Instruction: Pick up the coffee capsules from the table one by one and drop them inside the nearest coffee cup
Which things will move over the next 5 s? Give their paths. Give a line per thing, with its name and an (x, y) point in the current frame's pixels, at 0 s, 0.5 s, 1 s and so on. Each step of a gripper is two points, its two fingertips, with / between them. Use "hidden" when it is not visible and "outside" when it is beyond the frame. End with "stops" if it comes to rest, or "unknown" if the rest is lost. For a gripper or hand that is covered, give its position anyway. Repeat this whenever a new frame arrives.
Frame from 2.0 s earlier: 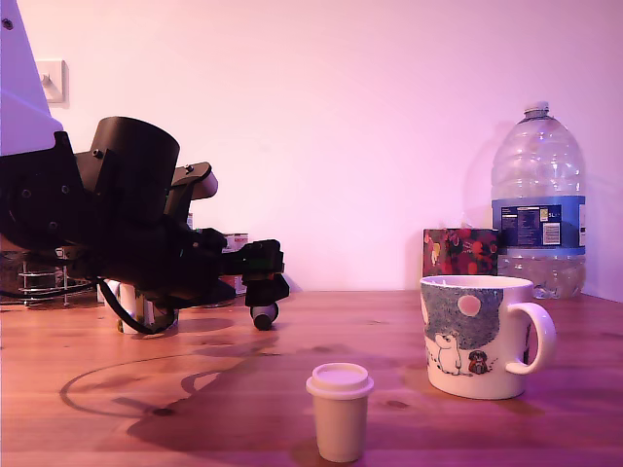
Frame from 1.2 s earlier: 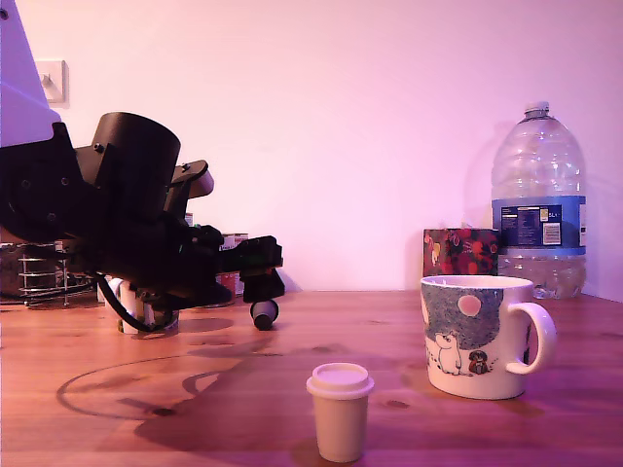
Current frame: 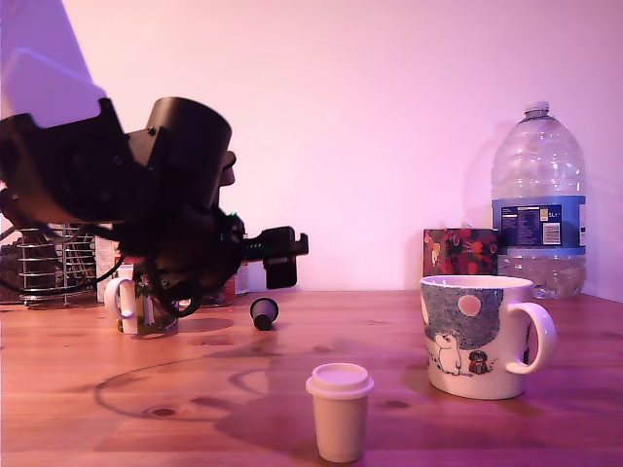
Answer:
black coffee capsule: (264, 312) (264, 312) (264, 312) (264, 312) (265, 312) (267, 312) (273, 312) (274, 312) (278, 313) (285, 314) (288, 315)
gripper: (225, 286)/(281, 276) (241, 289)/(296, 281) (223, 301)/(277, 294) (238, 303)/(290, 295) (254, 318)/(305, 310) (254, 316)/(304, 307) (262, 323)/(311, 313) (264, 326)/(311, 316) (268, 328)/(299, 322) (276, 328)/(294, 325) (280, 327)/(295, 325)

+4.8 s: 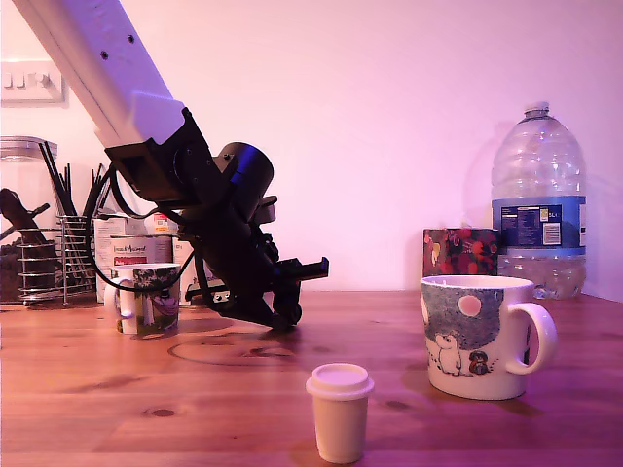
black coffee capsule: (287, 314) (289, 315) (291, 295) (279, 255) (224, 211) (160, 204) (124, 215) (125, 195) (138, 193) (143, 221) (142, 240)
gripper: (279, 327)/(295, 325) (281, 327)/(296, 325) (285, 325)/(300, 323) (274, 256)/(290, 253) (226, 208)/(243, 204) (138, 212)/(155, 212) (107, 224)/(124, 224) (110, 202)/(127, 202) (122, 216)/(137, 215) (134, 231)/(148, 231) (122, 248)/(136, 248)

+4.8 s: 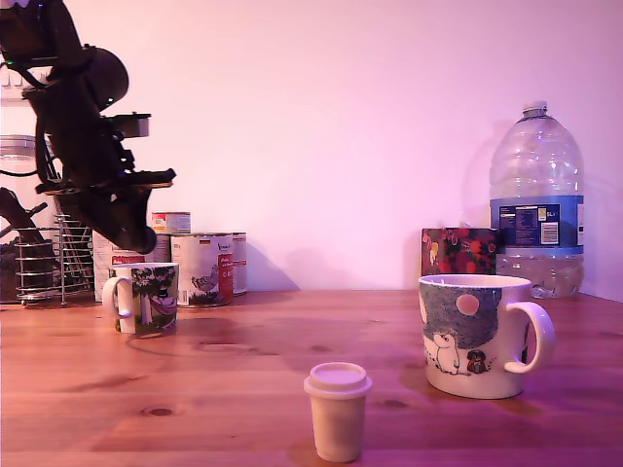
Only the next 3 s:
gripper: (125, 248)/(139, 247) (124, 246)/(138, 245) (120, 246)/(150, 244) (133, 239)/(151, 238) (156, 239)/(156, 239) (171, 219)/(171, 219) (199, 156)/(199, 156)

